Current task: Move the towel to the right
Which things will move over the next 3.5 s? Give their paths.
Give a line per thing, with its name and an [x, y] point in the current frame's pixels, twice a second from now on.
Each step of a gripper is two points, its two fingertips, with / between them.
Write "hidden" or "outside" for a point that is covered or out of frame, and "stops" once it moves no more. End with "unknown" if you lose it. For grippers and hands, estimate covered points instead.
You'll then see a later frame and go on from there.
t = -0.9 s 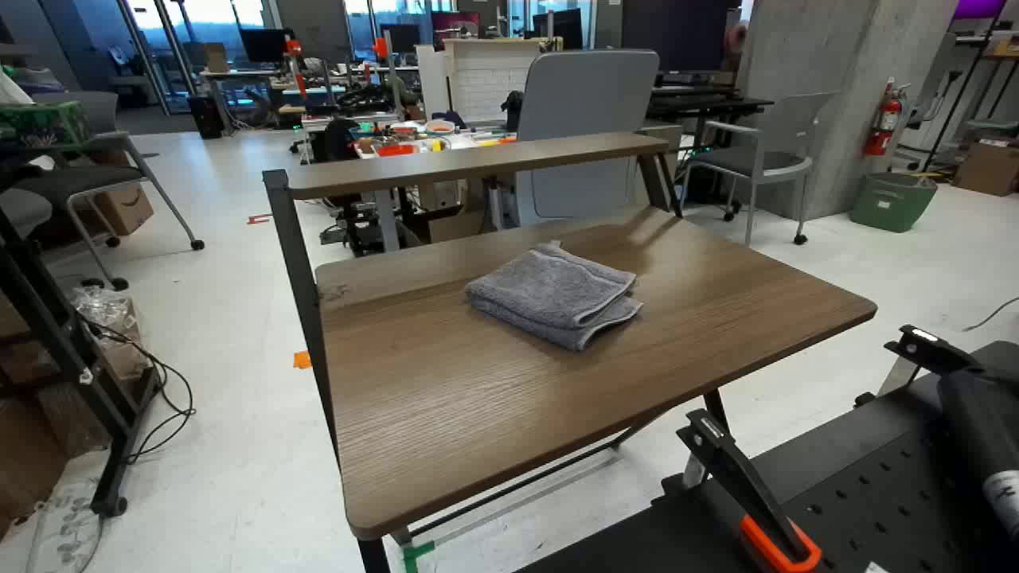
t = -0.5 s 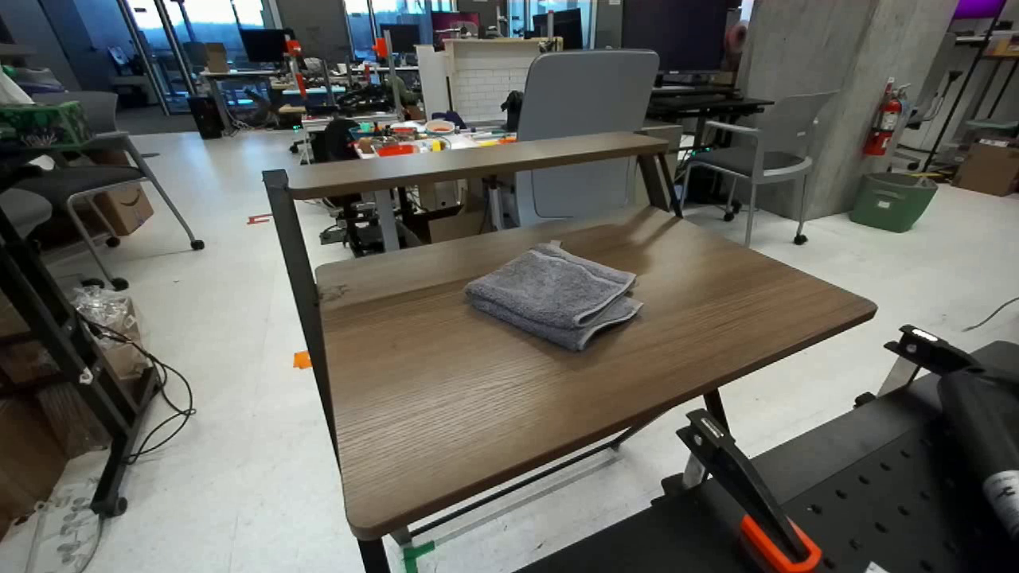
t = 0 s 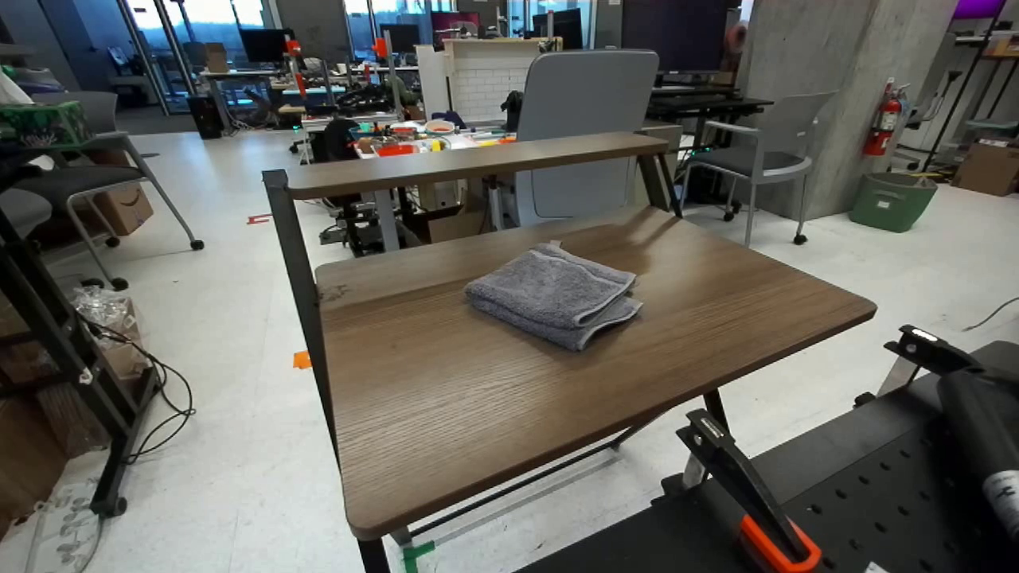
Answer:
gray folded towel: [554, 294] [554, 294] [554, 294] [554, 294] [556, 294] [573, 292] [635, 279] [685, 269]
gripper: outside [766, 81]/[637, 83] [649, 187]/[560, 171] [611, 246]/[539, 229] [585, 291]/[520, 272] [600, 302]/[537, 286] [662, 290]/[601, 276] [722, 275]/[661, 260]

